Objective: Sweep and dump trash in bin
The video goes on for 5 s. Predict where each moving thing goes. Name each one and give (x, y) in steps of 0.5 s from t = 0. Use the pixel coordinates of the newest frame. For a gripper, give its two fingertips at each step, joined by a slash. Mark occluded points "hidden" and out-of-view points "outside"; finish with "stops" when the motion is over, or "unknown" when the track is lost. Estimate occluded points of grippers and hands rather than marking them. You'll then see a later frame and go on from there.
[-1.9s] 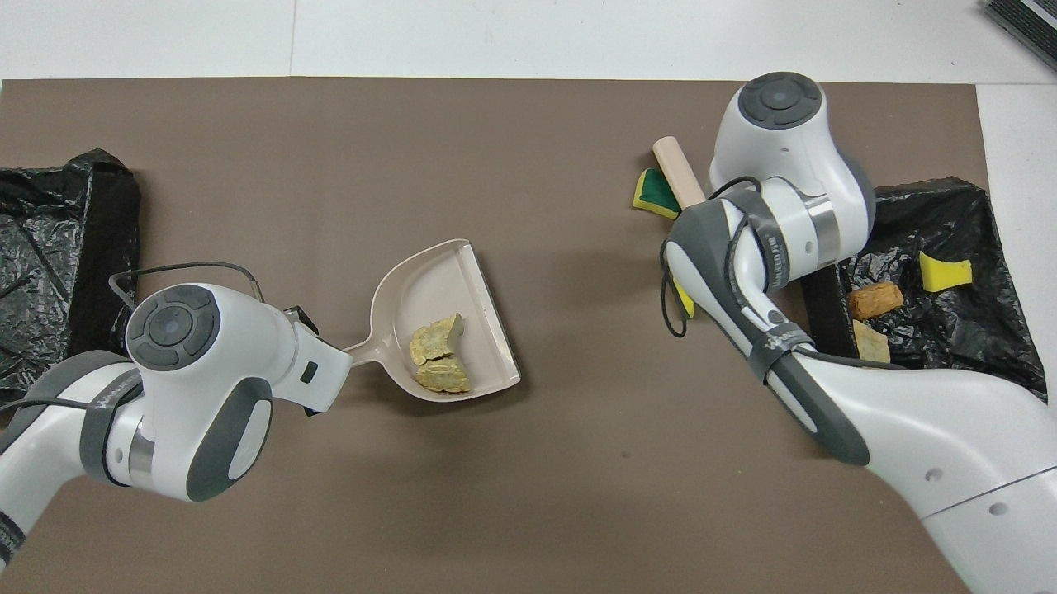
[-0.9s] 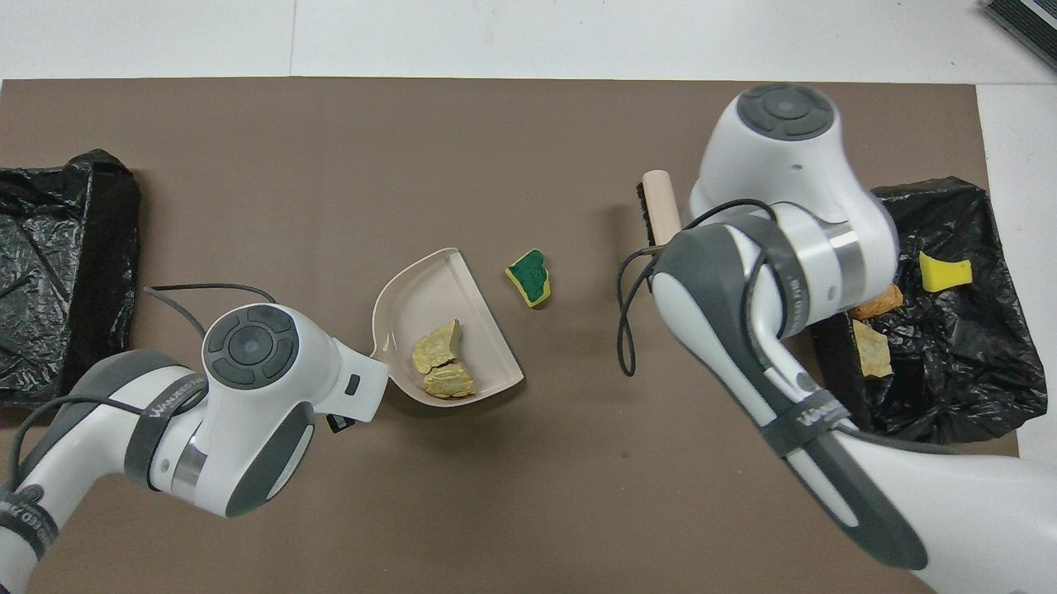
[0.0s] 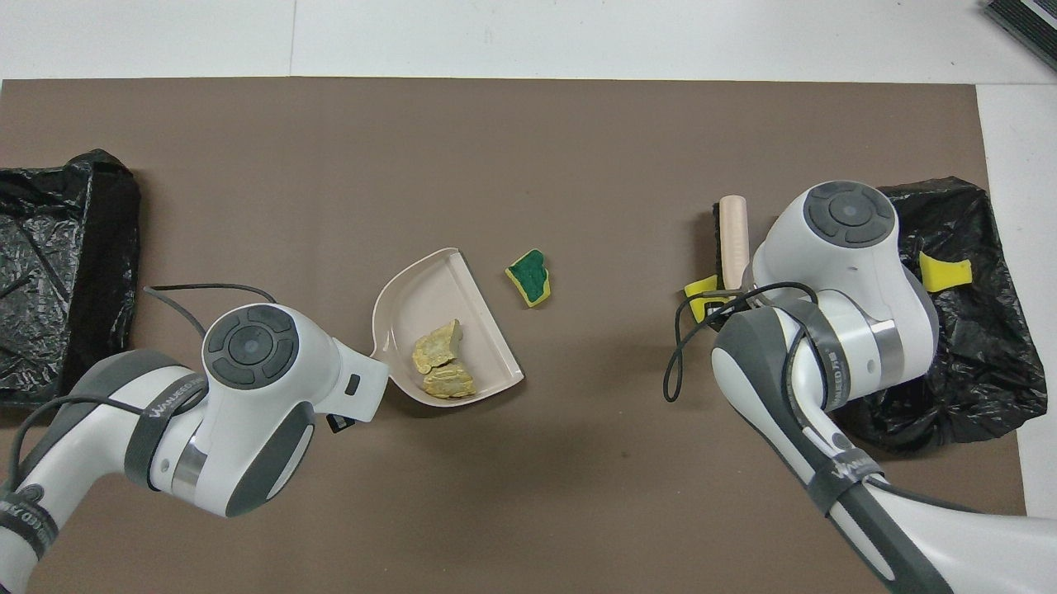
beige dustpan: (438, 333) (438, 333) (438, 333) (438, 333) (438, 334) (438, 338) (438, 337) (438, 332) (397, 323) (308, 299) (169, 277)
beige hand brush: (737, 292) (724, 292) (752, 294) (765, 326) (654, 344) (538, 355) (497, 375) (566, 368) (530, 457) (502, 510) (495, 519)
green and yellow sponge piece: (528, 277) (528, 277) (528, 277) (528, 277) (518, 279) (465, 289) (441, 290) (450, 281) (414, 271) (335, 246) (203, 221)
yellow sponge piece: (707, 297) (708, 297) (712, 297) (713, 297) (607, 309) (491, 319) (449, 327) (467, 319) (430, 310) (346, 287) (210, 266)
tan foam chunk: (436, 345) (436, 345) (436, 345) (436, 345) (436, 346) (436, 352) (426, 357) (423, 346) (381, 335) (294, 312) (156, 289)
tan foam chunk: (448, 381) (448, 381) (448, 381) (448, 381) (447, 382) (446, 389) (450, 389) (449, 382) (405, 374) (318, 354) (178, 333)
robot's left gripper: (339, 393)/(330, 374) (339, 393)/(331, 374) (339, 393)/(331, 374) (339, 393)/(331, 374) (339, 392)/(330, 373) (336, 389)/(330, 369) (339, 381)/(334, 362) (336, 367)/(332, 347) (299, 358)/(297, 337) (190, 326)/(190, 304) (30, 291)/(32, 267)
robot's right gripper: (749, 331)/(731, 331) (741, 335)/(721, 335) (771, 336)/(751, 337) (788, 366)/(769, 368) (660, 377)/(643, 381) (553, 390)/(537, 395) (516, 430)/(499, 436) (603, 420)/(583, 423) (546, 528)/(526, 530) (506, 583)/(487, 583) (508, 576)/(490, 577)

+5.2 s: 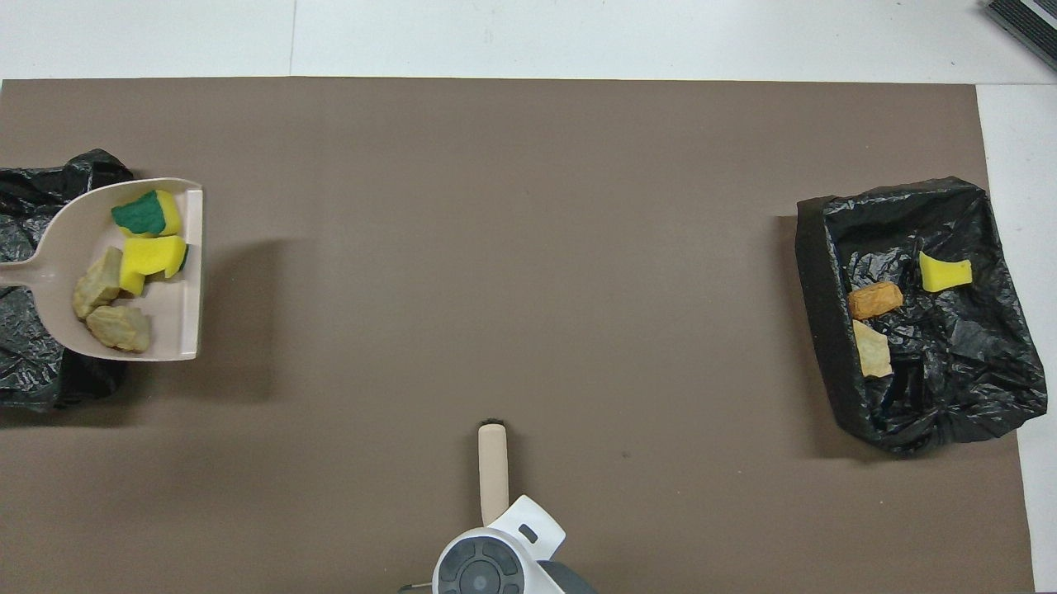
beige dustpan: (111, 271) (24, 278) hidden hidden hidden (38, 246) (157, 213) (299, 195) (419, 214) (486, 249) (491, 256)
green and yellow sponge piece: (147, 213) (24, 221) hidden hidden (2, 223) hidden hidden hidden hidden (2, 223) (2, 223)
yellow sponge piece: (152, 259) (23, 266) (12, 267) (18, 257) (18, 257) hidden (18, 257) hidden hidden (18, 257) hidden
tan foam chunk: (119, 327) hidden (2, 318) (10, 315) (10, 315) hidden (10, 315) hidden hidden (10, 315) hidden
robot's left gripper: outside outside outside outside outside outside (29, 289)/(14, 269) (237, 279)/(216, 268) (415, 302)/(394, 299) (485, 344)/(462, 341) (452, 303)/(387, 306)
robot's right gripper: (509, 575)/(488, 576) (524, 504)/(460, 499) (668, 331)/(604, 309) (873, 232)/(793, 222) (1026, 236)/(926, 226) (1051, 331)/(942, 321) (1021, 313)/(915, 307) (1022, 313)/(916, 306) (1033, 313)/(927, 305) stops

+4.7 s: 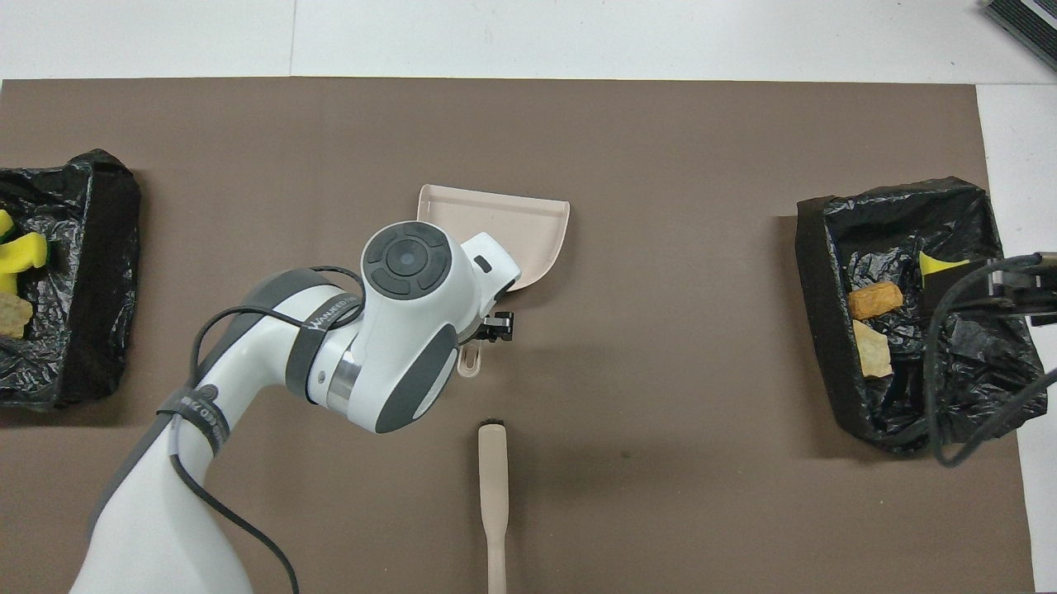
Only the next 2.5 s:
robot's left gripper: (490, 335)/(443, 332) (369, 260)/(300, 268) (195, 253)/(119, 254) (123, 276)/(31, 271) (119, 291)/(26, 284) (96, 303)/(0, 294)

